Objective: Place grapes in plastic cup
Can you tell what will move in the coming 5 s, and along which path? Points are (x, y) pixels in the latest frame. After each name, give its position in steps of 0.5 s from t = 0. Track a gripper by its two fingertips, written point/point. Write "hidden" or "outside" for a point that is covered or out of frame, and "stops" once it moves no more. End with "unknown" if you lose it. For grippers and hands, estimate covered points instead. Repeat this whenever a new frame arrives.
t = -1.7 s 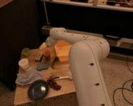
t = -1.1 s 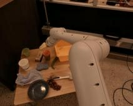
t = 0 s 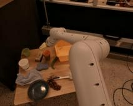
robot's right gripper: (40, 49)/(52, 46) (40, 49)/(52, 46) (40, 54)/(52, 50) (42, 66)/(54, 61) (48, 73)/(60, 68) (47, 74)/(60, 69) (44, 75)/(57, 70) (43, 76)/(56, 71) (41, 78)/(54, 73) (42, 79)/(52, 75) (42, 79)/(52, 76)

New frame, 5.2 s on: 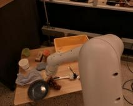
bunch of dark red grapes: (54, 84) (54, 84) (54, 84) (54, 84) (53, 84) (49, 78) (44, 68) (41, 63) (38, 56) (36, 49) (32, 46)
robot's right gripper: (43, 79)/(52, 76) (44, 79)/(53, 76) (44, 79)/(54, 76) (47, 79)/(51, 77) (47, 77)/(48, 77) (45, 72)/(46, 72) (41, 64)/(42, 64) (35, 58)/(36, 57) (30, 51)/(31, 51) (32, 44)/(33, 43) (29, 40)/(29, 39)

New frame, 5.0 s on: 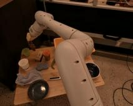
bunch of dark red grapes: (32, 46) (32, 45) (32, 44) (30, 44) (27, 44) (26, 44) (26, 44) (26, 46) (26, 47) stops
robot's right gripper: (29, 40)/(29, 39) (29, 39)/(30, 39) (29, 38)/(30, 38) (27, 38)/(28, 38) (25, 37)/(26, 37) (25, 37)/(25, 37) (24, 37)/(25, 37) (22, 40)/(23, 40) (23, 41)/(23, 40) (22, 40)/(22, 40) (22, 40)/(22, 39)

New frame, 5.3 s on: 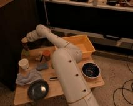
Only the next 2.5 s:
bunch of dark red grapes: (25, 47) (26, 47) (26, 47) (25, 48) (24, 49) (23, 51)
robot's right gripper: (23, 40)/(23, 40) (23, 40)/(23, 40) (22, 40)/(23, 40) (20, 41)/(23, 39) (18, 43)/(26, 38) (18, 44)/(26, 39)

